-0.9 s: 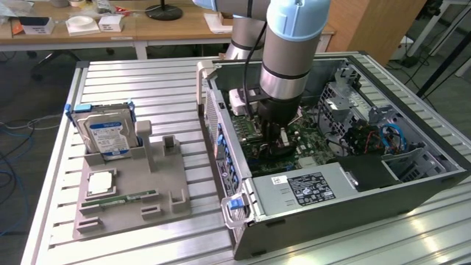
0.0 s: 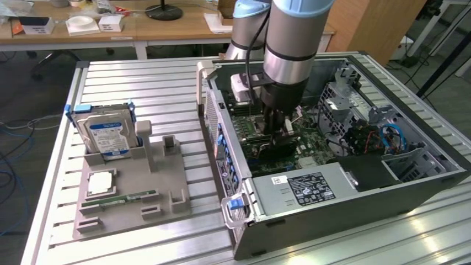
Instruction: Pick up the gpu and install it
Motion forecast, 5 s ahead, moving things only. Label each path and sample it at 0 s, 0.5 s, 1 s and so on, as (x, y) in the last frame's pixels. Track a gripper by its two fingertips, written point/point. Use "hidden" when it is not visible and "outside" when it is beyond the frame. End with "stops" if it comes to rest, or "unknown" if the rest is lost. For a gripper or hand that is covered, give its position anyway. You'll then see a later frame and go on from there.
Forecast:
gripper: (268, 133)/(273, 146) (269, 136)/(272, 144) (270, 140)/(270, 140) stops

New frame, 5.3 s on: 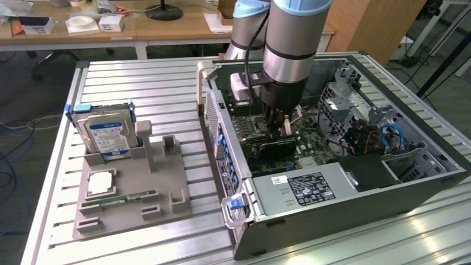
gripper: (270, 140)/(270, 140) (266, 138)/(266, 139) (262, 137)/(262, 137) (256, 137)/(256, 138) (249, 138)/(249, 138) (246, 138)/(246, 138) (239, 138)/(239, 139) (235, 138)/(235, 139) (235, 140)/(235, 140) (235, 138)/(235, 138) (237, 133)/(237, 133)

